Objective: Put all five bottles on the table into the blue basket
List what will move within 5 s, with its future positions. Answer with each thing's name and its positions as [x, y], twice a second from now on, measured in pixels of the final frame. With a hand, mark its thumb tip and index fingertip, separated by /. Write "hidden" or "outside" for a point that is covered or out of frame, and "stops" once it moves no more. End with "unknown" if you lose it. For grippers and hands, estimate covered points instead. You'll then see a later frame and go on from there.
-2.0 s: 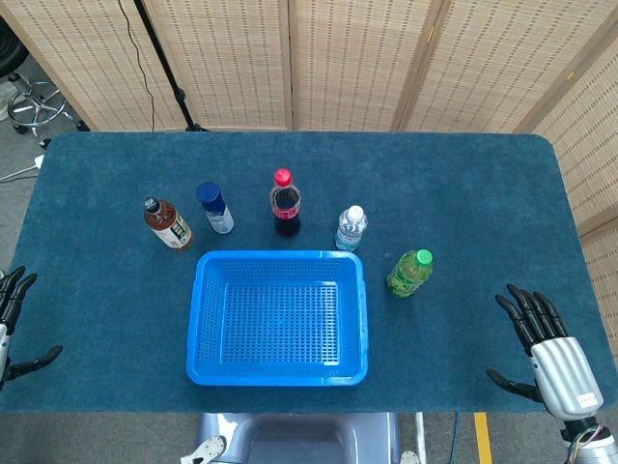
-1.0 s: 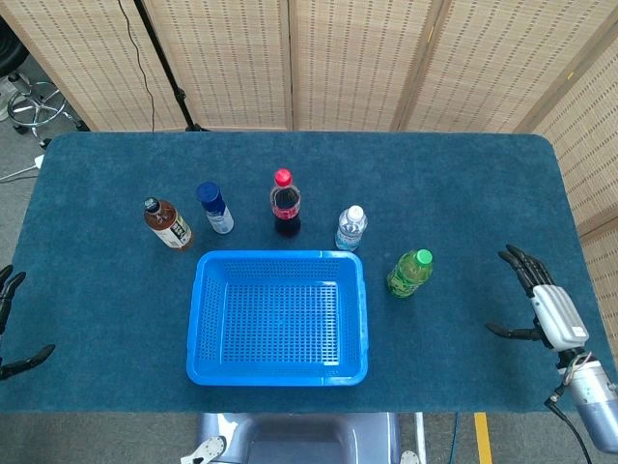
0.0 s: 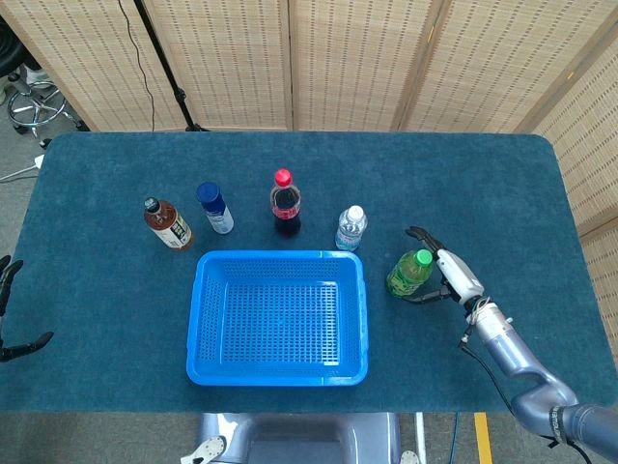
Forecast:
green bottle with green cap: [408, 274] [417, 272] [414, 265] [331, 296] [324, 332] [319, 314] stops
right robot hand: [402, 297]/[406, 230] [408, 272]/[409, 250] [405, 267]/[405, 246] [321, 306]/[314, 281] [313, 351]/[300, 326] [333, 360]/[304, 289] [389, 269]/[396, 189] [389, 255]/[395, 188] [360, 249]/[365, 187] [338, 242]/[343, 192] [339, 225]/[341, 213]

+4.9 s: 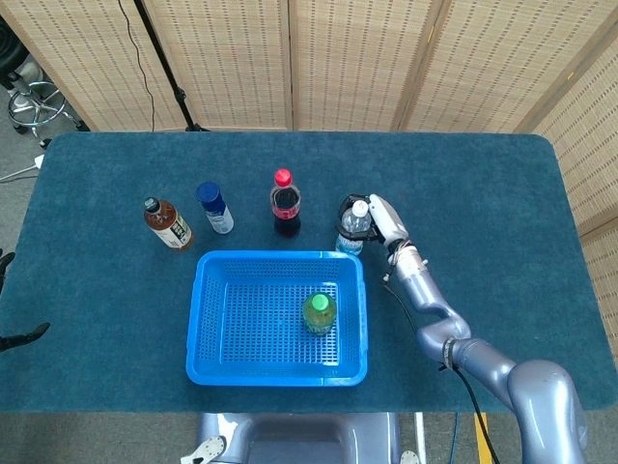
green bottle with green cap: [319, 314] [319, 314] [319, 314] [317, 319] [311, 333] stops
clear water bottle with white cap: [353, 229] [355, 232] [337, 266] [330, 280] [329, 293] stops
cola bottle with red cap: [285, 205] [285, 205] [285, 205] [285, 205] [285, 205] [285, 205] [285, 205] [285, 205] [284, 205] [278, 198] [293, 216]
left robot hand: [49, 324]/[14, 253] [53, 325]/[20, 254] [54, 326]/[22, 254] [54, 326]/[24, 254] [56, 326]/[25, 254] [56, 324]/[25, 254] [52, 322]/[18, 251] [44, 317]/[7, 246] [40, 313]/[0, 243] [45, 316]/[8, 247] [51, 320]/[17, 249]
right robot hand: [337, 226]/[340, 214] [339, 232]/[340, 218] [320, 272]/[318, 255] [317, 289]/[307, 255] [336, 288]/[325, 215] [355, 250]/[359, 175] [322, 239]/[324, 172] [296, 226]/[301, 161] [276, 213]/[277, 183] [269, 206]/[273, 169] [289, 232]/[286, 191]

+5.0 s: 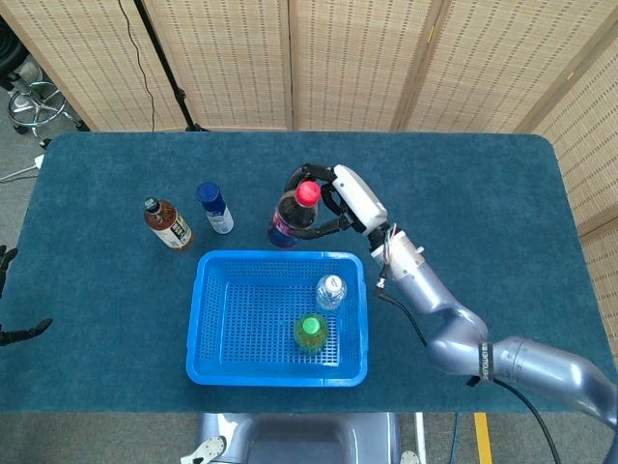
cola bottle with red cap: [293, 216] [282, 253] [280, 279] [270, 299] [275, 337] [278, 336] stops
brown tea bottle with white label: [169, 225] [169, 225] [169, 225] [169, 225] [169, 225] [169, 225] [169, 225] [171, 224] [170, 222] [180, 228] [233, 253]
left robot hand: [51, 320]/[17, 249] [52, 321]/[18, 250] [53, 321]/[19, 250] [57, 320]/[25, 250] [76, 291]/[41, 219] [104, 268]/[72, 201] [134, 253]/[109, 191] [168, 236]/[149, 183] [178, 224]/[170, 186] [186, 235]/[191, 203] [239, 266]/[251, 230]
right robot hand: [289, 232]/[286, 191] [277, 271]/[271, 232] [277, 298]/[265, 264] [291, 290]/[268, 226] [379, 272]/[370, 194] [447, 302]/[451, 228] [472, 319]/[480, 249] [472, 317]/[481, 247] stops

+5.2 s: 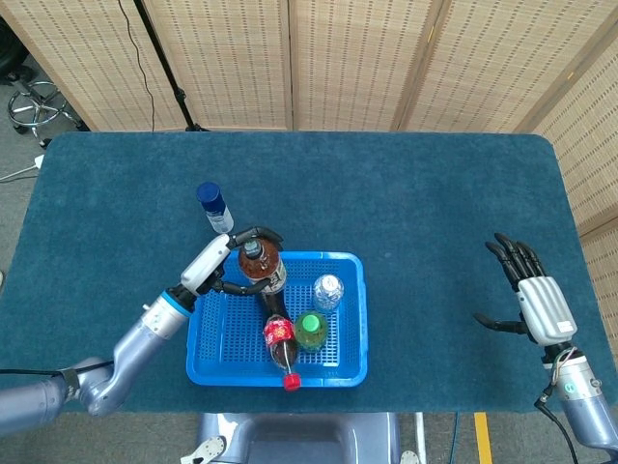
clear water bottle with white cap: [327, 294] [327, 294] [340, 327] [338, 341] stops
cola bottle with red cap: [278, 332] [278, 332] [267, 341] [259, 343] [262, 341] stops
brown tea bottle with white label: [263, 267] [282, 275] [305, 297] [298, 303] [299, 300] stops
white bottle with dark blue cap: [215, 208] [215, 208] [215, 208] [215, 208] [215, 208] [215, 208] [214, 207] [214, 202] [231, 241] [236, 281] [227, 283]
left robot hand: [269, 280]/[283, 242] [290, 289]/[301, 229] [248, 271]/[245, 198] [173, 231]/[140, 157] [186, 228]/[160, 168] [223, 221]/[205, 172] [228, 209]/[226, 190] [223, 199]/[224, 190] [243, 242]/[245, 231] [254, 288]/[258, 262] [250, 289]/[258, 232]
right robot hand: [474, 315]/[486, 244] [476, 316]/[487, 244] [470, 319]/[480, 247] [467, 322]/[474, 250] [467, 321]/[473, 250] [473, 316]/[480, 245] [476, 311]/[485, 241] [474, 313]/[482, 243] [474, 314]/[484, 244] stops

